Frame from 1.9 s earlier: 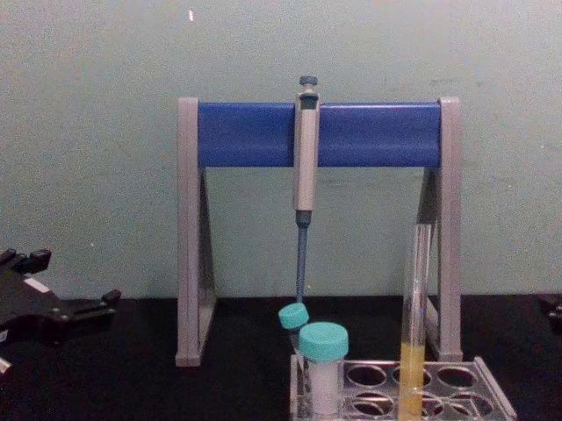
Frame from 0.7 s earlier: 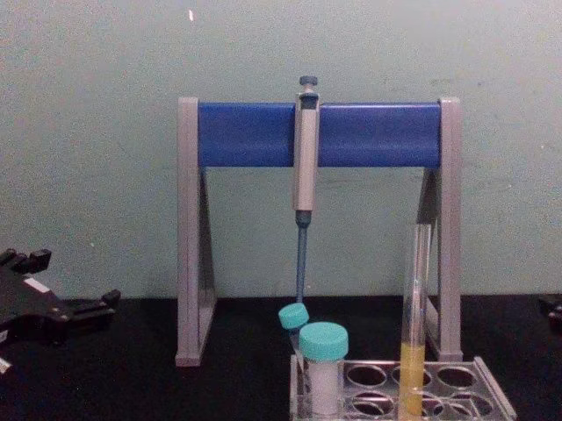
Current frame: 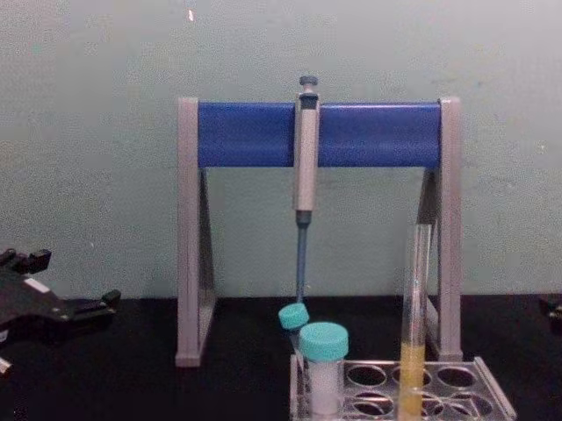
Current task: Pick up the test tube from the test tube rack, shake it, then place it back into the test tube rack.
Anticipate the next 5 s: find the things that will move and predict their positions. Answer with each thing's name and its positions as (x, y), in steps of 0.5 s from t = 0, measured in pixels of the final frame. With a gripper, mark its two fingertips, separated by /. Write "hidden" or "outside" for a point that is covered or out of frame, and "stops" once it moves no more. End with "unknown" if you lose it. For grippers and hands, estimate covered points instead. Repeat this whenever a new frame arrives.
robot's right gripper: (546, 301)/outside (546, 301)/outside (539, 304)/outside (502, 310)/outside (440, 303)/(500, 277) (395, 296)/(448, 277) (376, 285)/(425, 275) (370, 292)/(418, 282) (371, 291)/(419, 281) (379, 288)/(410, 282) (391, 286)/(403, 284)

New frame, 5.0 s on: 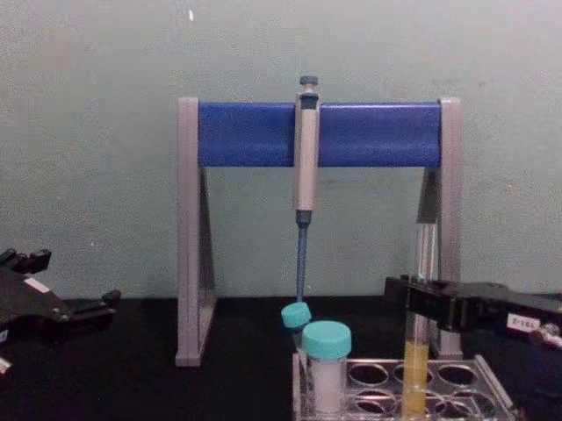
glass test tube with yellow liquid: (419, 326) (420, 326) (415, 308) (415, 276) (418, 249) (429, 232) (452, 239) (440, 249) (399, 236) (421, 228) (453, 241)
robot's right gripper: (391, 286)/(403, 284) (389, 288)/(401, 283) (376, 274)/(388, 267) (384, 236)/(396, 229) (392, 195)/(404, 189) (395, 188)/(408, 182) (428, 192)/(441, 186) (412, 208)/(425, 202) (366, 192)/(379, 186) (395, 183)/(408, 178) (430, 193)/(443, 187)

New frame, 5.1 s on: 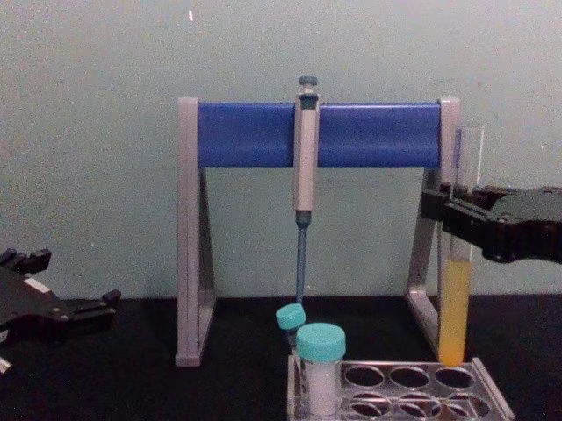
glass test tube with yellow liquid: (460, 245) (440, 238) (420, 230) (420, 237) (424, 248) (429, 258) (425, 247) (422, 236) (423, 231) (423, 219) (427, 225)
robot's right gripper: (429, 198)/(443, 192) (386, 205)/(399, 199) (385, 188)/(399, 183) (404, 184)/(419, 180) (429, 196)/(443, 190) (396, 211)/(409, 205) (372, 194)/(385, 189) (393, 192)/(407, 186) (396, 189)/(410, 183) (397, 176)/(411, 171) (400, 178)/(413, 173)

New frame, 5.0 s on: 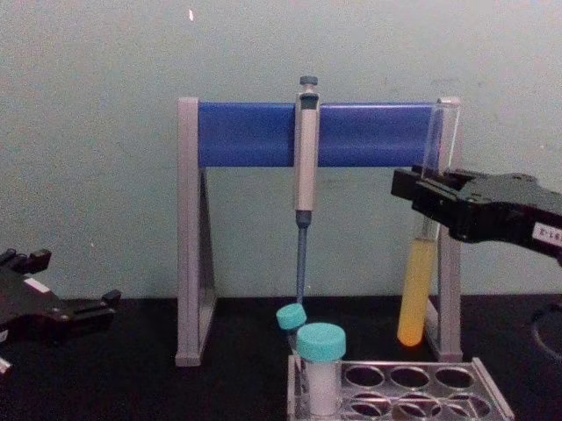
glass test tube with yellow liquid: (427, 225) (425, 245) (422, 265) (421, 284) (419, 302) (418, 317) (415, 326) (408, 327) (402, 328) stops
robot's right gripper: (400, 178)/(413, 173) (397, 203)/(411, 198) (393, 215)/(407, 210) (393, 231)/(406, 225) (391, 256)/(404, 251) (389, 278)/(402, 272) (387, 289)/(400, 283) (386, 291)/(399, 285) (380, 292)/(402, 282) (366, 298)/(414, 276) (363, 300)/(418, 275)

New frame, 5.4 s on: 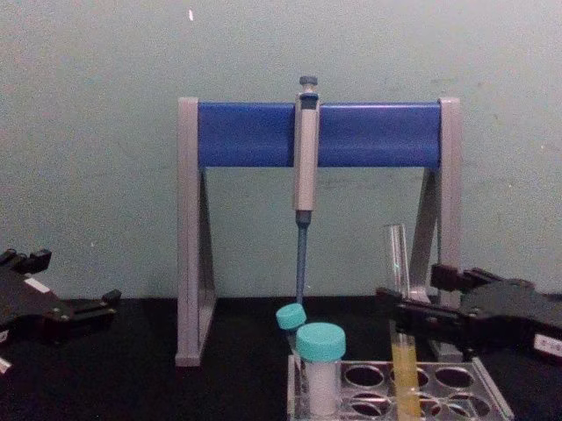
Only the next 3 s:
robot's right gripper: (377, 299)/(432, 272) (470, 266)/(535, 247) (508, 306)/outside (504, 351)/outside (501, 359)/outside stops

